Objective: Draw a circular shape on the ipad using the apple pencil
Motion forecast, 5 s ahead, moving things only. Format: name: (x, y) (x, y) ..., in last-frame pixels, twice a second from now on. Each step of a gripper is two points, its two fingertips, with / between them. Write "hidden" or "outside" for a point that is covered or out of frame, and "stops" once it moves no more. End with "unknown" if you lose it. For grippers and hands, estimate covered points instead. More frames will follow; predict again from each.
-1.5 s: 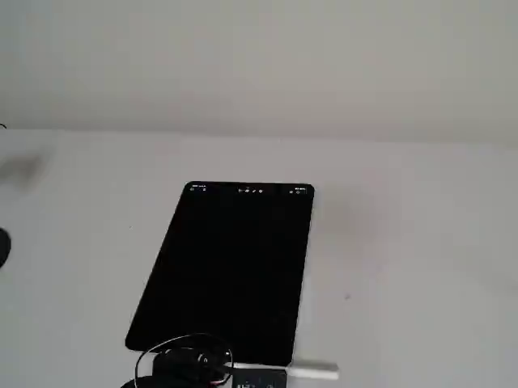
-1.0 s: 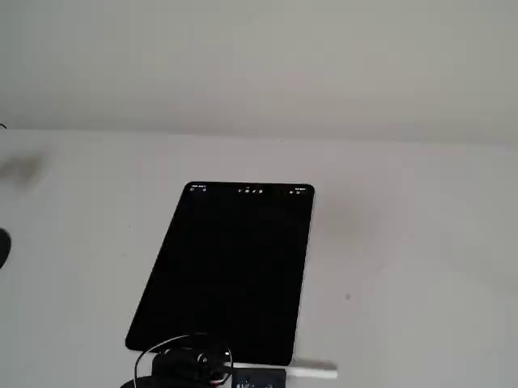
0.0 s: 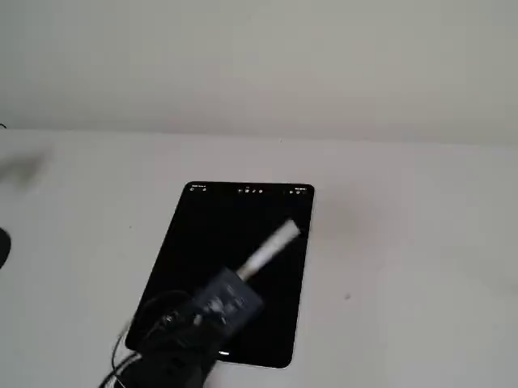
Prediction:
white Apple Pencil: (248, 270) (245, 240) (241, 211) (233, 195) (216, 198) (217, 208) (218, 210) (218, 206) (218, 201) (214, 199) (221, 194)
black robot gripper: (209, 296)/(217, 304) (217, 269)/(226, 275) (225, 243)/(235, 246) (225, 229)/(235, 230) (211, 232)/(222, 232) (213, 244)/(223, 244) (215, 246)/(226, 245) (216, 240)/(226, 239) (217, 235)/(227, 233) (213, 233)/(224, 231) (210, 223)/(219, 225)

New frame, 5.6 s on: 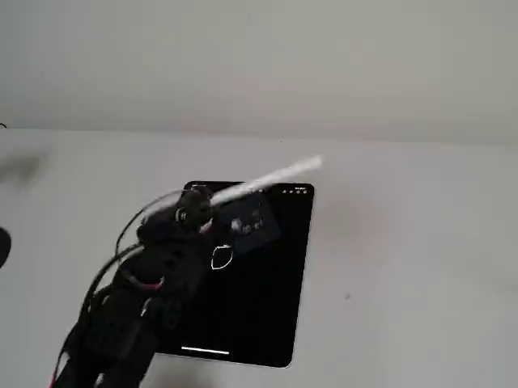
white Apple Pencil: (243, 189) (228, 258) (234, 326) (239, 345) (245, 364) stops
black robot gripper: (200, 196)/(205, 209) (176, 265)/(181, 278) (186, 323)/(188, 336) (192, 340)/(193, 352) (198, 356)/(197, 368) stops

